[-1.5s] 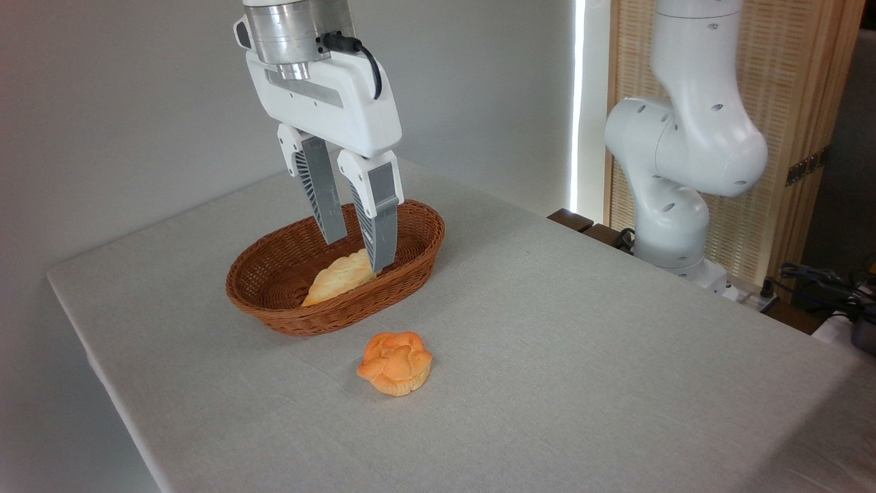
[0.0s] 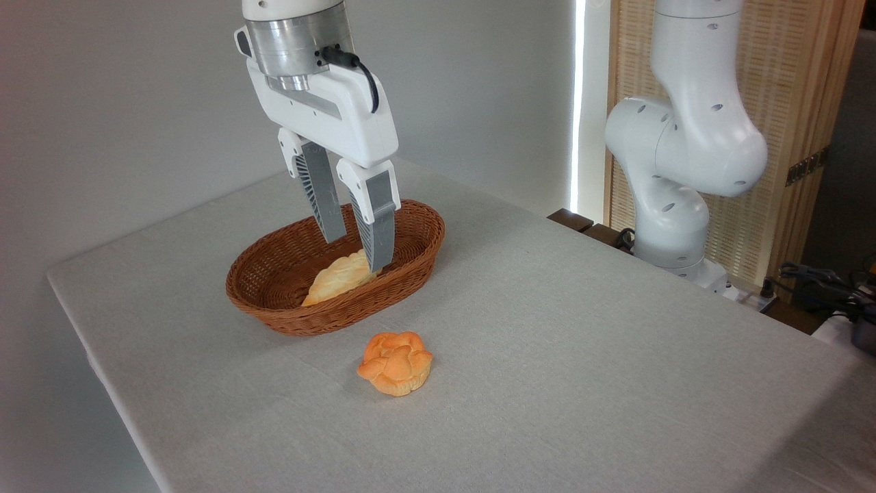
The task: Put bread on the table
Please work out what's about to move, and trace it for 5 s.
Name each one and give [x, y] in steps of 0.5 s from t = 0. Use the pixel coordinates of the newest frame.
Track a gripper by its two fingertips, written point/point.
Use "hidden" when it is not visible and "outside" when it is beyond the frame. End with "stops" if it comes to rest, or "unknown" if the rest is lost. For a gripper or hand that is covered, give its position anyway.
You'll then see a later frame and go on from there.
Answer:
long braided bread: [342, 279] [342, 279] [342, 279] [344, 278] [345, 277] [345, 277] [345, 277] [331, 274] [314, 272] [294, 264] [357, 299]
robot gripper: [337, 240]/[381, 270] [331, 225]/[362, 258] [339, 233]/[355, 263] [338, 257]/[360, 292] [335, 262]/[357, 293] [338, 270]/[356, 292] [339, 273]/[355, 291] [327, 269]/[341, 283] [311, 263]/[324, 274] [290, 252]/[304, 262] [331, 242]/[345, 252]

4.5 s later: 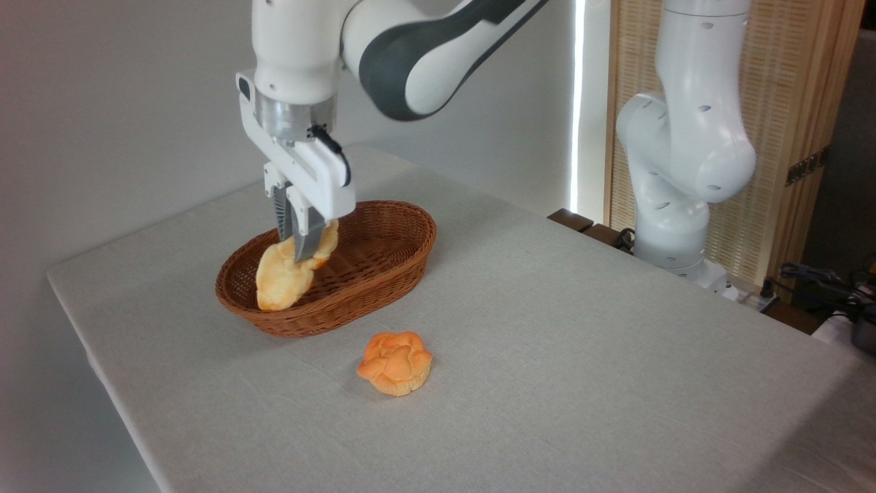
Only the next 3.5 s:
long braided bread: [294, 264] [357, 299] [368, 314] [367, 325] [365, 334] stops
robot gripper: [290, 252]/[304, 262] [331, 242]/[345, 252] [340, 233]/[362, 251] [340, 225]/[373, 251] [338, 217]/[379, 249] [327, 210]/[371, 245] [330, 225]/[376, 255] [326, 225]/[373, 255]

